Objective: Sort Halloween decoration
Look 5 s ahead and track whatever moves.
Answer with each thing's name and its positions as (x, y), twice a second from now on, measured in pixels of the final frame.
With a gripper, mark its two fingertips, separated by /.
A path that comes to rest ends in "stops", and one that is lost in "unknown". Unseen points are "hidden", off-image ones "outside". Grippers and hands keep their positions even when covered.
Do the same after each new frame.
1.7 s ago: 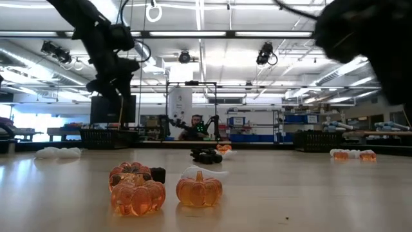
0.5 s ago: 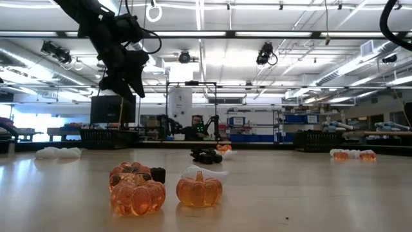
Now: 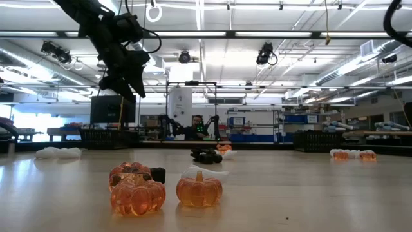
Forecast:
black plastic spider: hidden hidden hidden hidden hidden (326, 79) (251, 63) (206, 53) (206, 52) (185, 72) (141, 106)
robot's left gripper: (135, 103)/(144, 97) (137, 102)/(146, 97) (133, 104)/(142, 99) (133, 104)/(142, 99) (136, 103)/(145, 96) (184, 58)/(185, 43) (202, 47)/(204, 30) (205, 53)/(206, 37) (211, 54)/(211, 50) (196, 70)/(197, 67) (136, 113)/(139, 112)
robot's right gripper: outside outside outside outside outside (300, 85)/(300, 86) (207, 70)/(208, 71) (202, 53)/(202, 54) (202, 55)/(202, 56) (206, 71)/(209, 76) (214, 86)/(218, 92)

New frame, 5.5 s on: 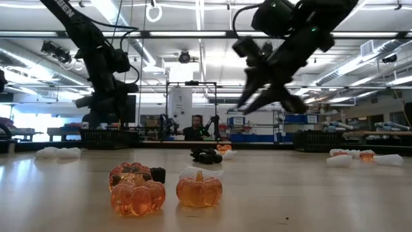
robot's left gripper: (112, 125)/(124, 121) (154, 110)/(165, 101) (166, 103)/(176, 93) (165, 103)/(177, 93) (170, 99)/(181, 87) (213, 32)/(218, 13) (217, 14)/outside (219, 2)/outside (230, 1)/outside (233, 0)/outside outside
robot's right gripper: (242, 108)/(248, 114) outside outside outside outside (354, 65)/(354, 67) (244, 18)/(245, 21) (233, 4)/(234, 7) (232, 1)/(233, 4) stops

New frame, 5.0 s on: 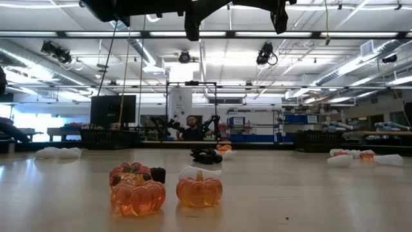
black plastic spider: hidden hidden hidden hidden (170, 68) (122, 109) hidden hidden hidden hidden hidden
robot's left gripper: outside outside outside (227, 7)/(227, 6) (167, 73)/(167, 72) (112, 114)/(115, 114) (105, 114)/(118, 110) (111, 95)/(123, 89) (77, 97)/(88, 92) (63, 91)/(75, 84) (73, 89)/(85, 83)
robot's right gripper: outside/(232, 1) outside/(232, 1) outside/(233, 3) (234, 6)/(239, 19) (256, 53)/(265, 63) (259, 61)/(269, 71) (261, 65)/(270, 75) (258, 60)/(267, 70) (258, 50)/(267, 61) (258, 39)/(267, 54) (257, 37)/(266, 52)

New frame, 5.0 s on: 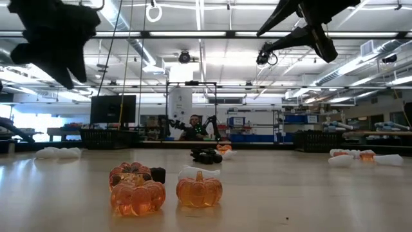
robot's left gripper: (73, 89)/(85, 83) (161, 75)/(158, 69) (183, 90)/(181, 80) (171, 75)/(168, 62) (165, 65)/(162, 49) (159, 43)/(155, 26) (184, 45)/(187, 34) (171, 2)/outside outside (184, 43)/(192, 28) (192, 98)/(195, 90)
robot's right gripper: (257, 37)/(266, 52) (250, 67)/(259, 73) (249, 55)/(258, 67) (257, 49)/(266, 61) (264, 49)/(273, 63) (260, 61)/(268, 73) (255, 71)/(261, 80) (243, 32)/(243, 42) (284, 40)/(279, 52) (273, 57)/(271, 65) (256, 81)/(262, 88)

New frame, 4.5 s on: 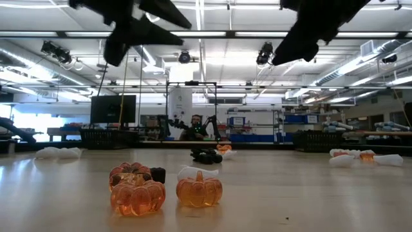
black plastic spider: (199, 155) (199, 155) (199, 155) (200, 155) (203, 155) (200, 154) (196, 153) (184, 124) (147, 111) (106, 119) hidden
black plastic spider: (212, 156) (212, 156) (212, 156) (213, 156) (217, 156) (219, 156) stops
robot's left gripper: (184, 43)/(192, 28) (192, 98)/(195, 90) (189, 146)/(192, 141) (192, 156)/(199, 149) (189, 168)/(197, 162) (190, 168)/(199, 163) (195, 160)/(196, 159) (192, 116)/(194, 115) (134, 101)/(136, 100) (103, 114)/(111, 115) (166, 102)/(164, 94)
robot's right gripper: (273, 57)/(271, 65) (256, 81)/(262, 88) (256, 78)/(266, 88) (262, 78)/(272, 89) (263, 78)/(273, 88) (264, 78)/(273, 88) (265, 77)/(273, 88) (265, 78)/(274, 88) (264, 78)/(273, 88) stops

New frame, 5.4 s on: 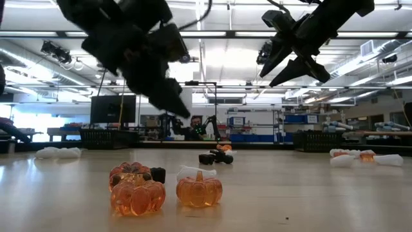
black plastic spider: (222, 157) (222, 157) (220, 156) (179, 141) (142, 114) (123, 110) hidden hidden hidden hidden hidden
small black figurine: (207, 159) (207, 159) (212, 159) (217, 158) stops
robot's left gripper: (189, 118)/(182, 112) (215, 141)/(208, 139) (208, 168)/(202, 169) (184, 145)/(182, 145) (151, 99)/(153, 99) (120, 110)/(127, 110) (117, 112)/(128, 112) (167, 89)/(169, 80) (199, 80)/(199, 68) (199, 151)/(208, 143) (213, 161)/(223, 156)
robot's right gripper: (260, 78)/(270, 87) (262, 73)/(272, 85) (266, 70)/(276, 82) (263, 73)/(273, 84) (260, 76)/(269, 86) (259, 76)/(269, 85) (257, 73)/(265, 82) (256, 65)/(265, 77) (269, 72)/(278, 82) (277, 76)/(285, 85) (289, 71)/(295, 82)

